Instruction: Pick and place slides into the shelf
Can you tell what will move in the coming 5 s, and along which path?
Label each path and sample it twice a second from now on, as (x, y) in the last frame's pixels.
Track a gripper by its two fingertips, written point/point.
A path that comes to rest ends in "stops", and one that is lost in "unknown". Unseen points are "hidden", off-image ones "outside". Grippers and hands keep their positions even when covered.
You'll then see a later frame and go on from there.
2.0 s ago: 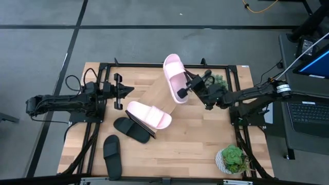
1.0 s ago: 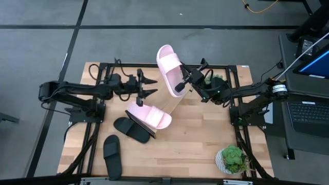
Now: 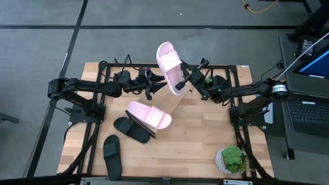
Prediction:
pink slide sandal: (171, 68) (171, 67) (169, 66) (168, 67) (166, 68) (166, 69) (166, 69) (163, 67) (162, 72) (161, 81) (160, 88)
robot's left gripper: (167, 78)/(167, 83) (167, 80)/(167, 85) (166, 76)/(167, 80) (165, 73)/(166, 77) (165, 71)/(166, 75) (166, 74)/(167, 78) (166, 74)/(166, 76) (162, 69)/(163, 71) (161, 73)/(161, 76) (157, 80)/(157, 83) (155, 89)/(154, 92)
robot's right gripper: (180, 60)/(180, 60) (180, 60)/(180, 60) (178, 61)/(178, 60) (176, 63)/(176, 63) (174, 66)/(174, 66) (175, 65)/(176, 64) (175, 66)/(175, 65) (172, 75)/(174, 72) (173, 85)/(177, 80) (181, 85)/(184, 79) (180, 86)/(182, 79)

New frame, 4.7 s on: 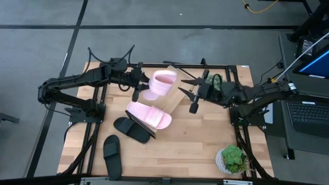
pink slide sandal: (160, 85) (160, 90) (159, 89) (158, 87) (158, 85) (161, 81) (166, 77) (170, 72) (172, 78) (171, 79) (170, 85)
robot's left gripper: (156, 84)/(156, 87) (155, 89)/(154, 92) (154, 86)/(154, 89) (154, 85)/(154, 88) (154, 84)/(154, 87) (153, 72)/(153, 79) (144, 71)/(145, 78) (144, 80)/(144, 87) stops
robot's right gripper: (179, 87)/(181, 81) (177, 85)/(179, 78) (171, 84)/(173, 77) (168, 82)/(169, 76) (169, 80)/(170, 78) (172, 74)/(172, 72) (177, 66)/(178, 65) (181, 67)/(183, 66) (186, 76)/(187, 75) (189, 80)/(190, 79) (186, 87)/(187, 87)

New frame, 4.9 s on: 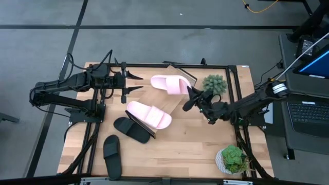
pink slide sandal: (171, 84) (165, 89) (161, 93) (161, 94) (160, 95) (160, 96) (160, 97) (161, 96) stops
robot's right gripper: (188, 87)/(189, 86) (181, 94)/(182, 94) (178, 98)/(180, 97) (179, 99)/(181, 98) (175, 103)/(179, 101) (175, 103)/(179, 102) (176, 105)/(179, 103) (176, 106)/(179, 104) (176, 108)/(179, 106) (175, 108)/(178, 106) (173, 109)/(176, 108)

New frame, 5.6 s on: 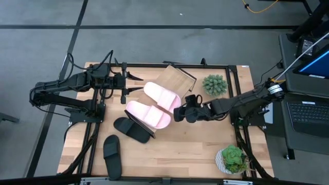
robot's right gripper: (175, 109)/(178, 109) (176, 110)/(179, 109) (176, 107)/(179, 106) (174, 107)/(181, 105) (172, 112)/(180, 111) (173, 119)/(179, 114) (182, 113)/(189, 105) (187, 116)/(190, 106) (188, 115)/(191, 105) (186, 110)/(187, 103) (181, 102)/(182, 96)

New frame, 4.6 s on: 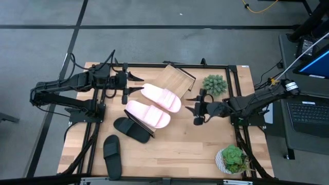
robot's right gripper: (185, 107)/(187, 100) (180, 102)/(180, 96) (173, 101)/(173, 95) (169, 99)/(169, 95) (169, 97)/(169, 96) (168, 97)/(168, 96) (166, 99)/(166, 98) (166, 99)/(166, 99) (167, 102)/(167, 100) (168, 105)/(167, 98) (171, 102)/(171, 100)

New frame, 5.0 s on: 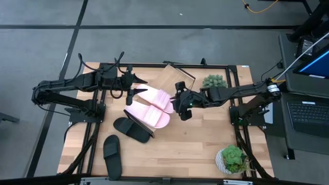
robot's left gripper: (148, 83)/(148, 89) (147, 84)/(147, 90) (145, 96)/(145, 102) (140, 110)/(140, 116) (141, 127)/(141, 133) (140, 137)/(141, 142) (131, 133)/(133, 137) (121, 127)/(125, 130) (121, 124)/(125, 127) (118, 122)/(122, 123) (121, 125)/(124, 126)
robot's right gripper: (171, 102)/(171, 99) (176, 107)/(176, 107) (179, 118)/(179, 118) (180, 122)/(180, 121) (184, 125)/(184, 125) (186, 123)/(186, 123) stops

